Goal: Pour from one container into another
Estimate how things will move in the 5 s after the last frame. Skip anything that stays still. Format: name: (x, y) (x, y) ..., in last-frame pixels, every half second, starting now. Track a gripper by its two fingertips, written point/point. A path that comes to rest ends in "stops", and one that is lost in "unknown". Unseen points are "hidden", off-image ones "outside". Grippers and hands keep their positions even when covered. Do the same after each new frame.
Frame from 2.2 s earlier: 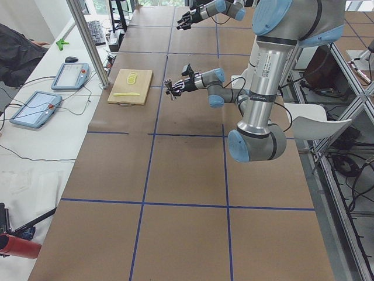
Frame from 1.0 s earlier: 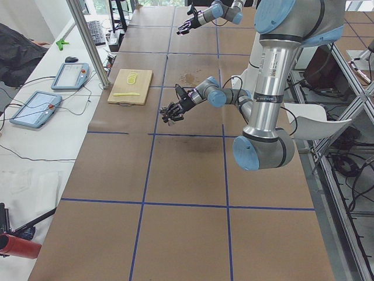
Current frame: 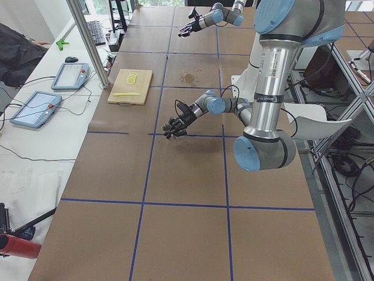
steel jigger: (170, 131) (173, 133) (176, 134) (177, 135) (178, 135) stops
small clear glass: (181, 34) (185, 35) (188, 36) (190, 37) (190, 37) (191, 38) (192, 39) (192, 40) (193, 42) (194, 44) (194, 45)
robot's left gripper: (167, 138)/(165, 136) (167, 139)/(165, 137) (173, 140)/(171, 138) (176, 142)/(174, 140) (176, 140)/(174, 138) (176, 140)/(173, 138) (177, 141)/(173, 137) (181, 139)/(172, 131) (181, 134)/(172, 125) (187, 128)/(177, 120) (192, 122)/(183, 114)
robot's right gripper: (179, 36)/(181, 32) (183, 37)/(184, 33) (186, 38)/(188, 35) (188, 39)/(189, 35) (188, 39)/(189, 36) (189, 40)/(190, 37) (190, 41)/(190, 37) (190, 41)/(191, 38) (191, 43)/(192, 40) (192, 45)/(193, 42) (192, 46)/(193, 43)

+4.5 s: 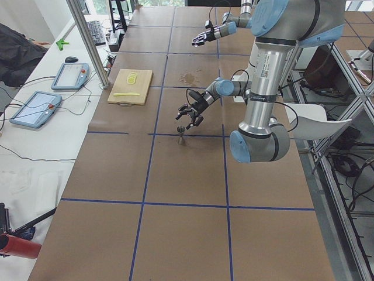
robot's left gripper: (186, 129)/(177, 120) (192, 123)/(183, 115) (193, 115)/(185, 108) (191, 113)/(183, 105) (188, 111)/(180, 103) (186, 109)/(178, 102) (185, 109)/(177, 102) (184, 109)/(176, 101) (184, 106)/(176, 98) (185, 101)/(178, 93) (179, 97)/(176, 90)
robot's right gripper: (192, 45)/(193, 42) (192, 46)/(193, 43) (192, 47)/(193, 43) (192, 49)/(193, 45) (192, 49)/(193, 46) (192, 49)/(193, 46) (192, 50)/(193, 45) (193, 50)/(195, 44) (195, 47)/(196, 41) (198, 44)/(199, 37) (200, 43)/(201, 36)

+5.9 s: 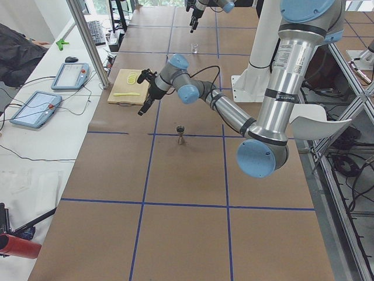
robot's left gripper: (140, 115)/(146, 105) (123, 142)/(134, 132) (128, 172)/(142, 160) (147, 207)/(160, 191) (146, 206)/(158, 190) (154, 207)/(164, 188) (157, 208)/(164, 187) (159, 204)/(160, 183) (159, 202)/(160, 181) stops
robot's right gripper: (192, 34)/(191, 27) (187, 25)/(185, 20) (189, 16)/(186, 11) (192, 11)/(189, 6) (191, 11)/(189, 7) (193, 11)/(191, 7) (192, 11)/(191, 6) (193, 10)/(191, 6) (193, 9)/(192, 5) (191, 6)/(191, 2) (190, 4)/(190, 1)

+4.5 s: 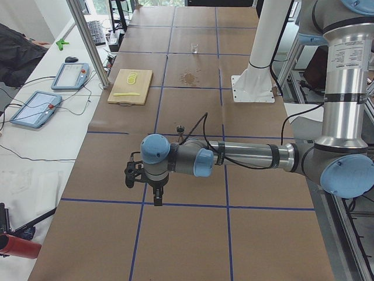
robot's left gripper: (159, 201)/(160, 180) (158, 200)/(159, 179) (158, 200)/(159, 179) (157, 200)/(159, 179) (157, 200)/(159, 178) (157, 202)/(159, 180) (157, 205)/(161, 185) (160, 208)/(163, 187) stops

